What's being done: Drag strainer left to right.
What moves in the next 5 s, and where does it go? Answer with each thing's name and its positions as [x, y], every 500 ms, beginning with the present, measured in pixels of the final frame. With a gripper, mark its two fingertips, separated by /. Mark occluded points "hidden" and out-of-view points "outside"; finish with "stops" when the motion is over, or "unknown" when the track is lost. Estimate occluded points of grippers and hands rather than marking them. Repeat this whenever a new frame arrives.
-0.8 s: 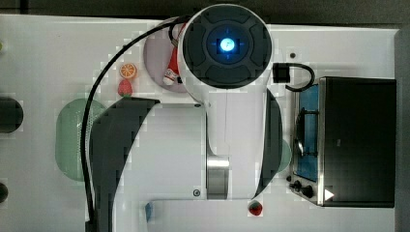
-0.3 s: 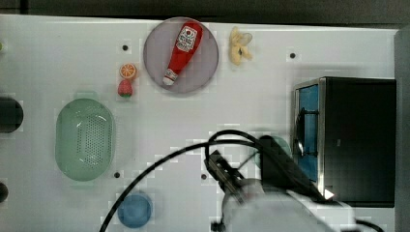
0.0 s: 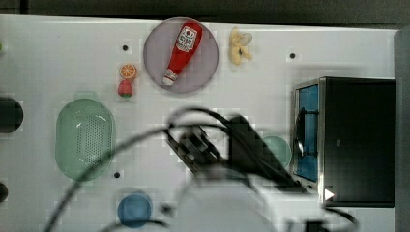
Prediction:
green oval strainer: [85, 139] [85, 139] [85, 139] [87, 139] [96, 139] [110, 136] [138, 136] [175, 139] [206, 136] [223, 136] [225, 136]
gripper: [237, 183]/[203, 141] [121, 155]/[101, 124] [76, 173]/[68, 143] [97, 153]/[95, 127] [118, 151]/[118, 125] [134, 149]/[134, 124] [158, 149]/[161, 124] [191, 152]/[194, 127] [222, 148]/[226, 123] [241, 149]/[242, 123] [240, 158]/[237, 131]

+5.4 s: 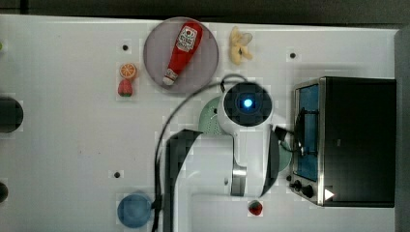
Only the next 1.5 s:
gripper: [243, 146]/[229, 116] [265, 154]/[235, 116] [265, 161]/[229, 124] [250, 160]/[216, 128]

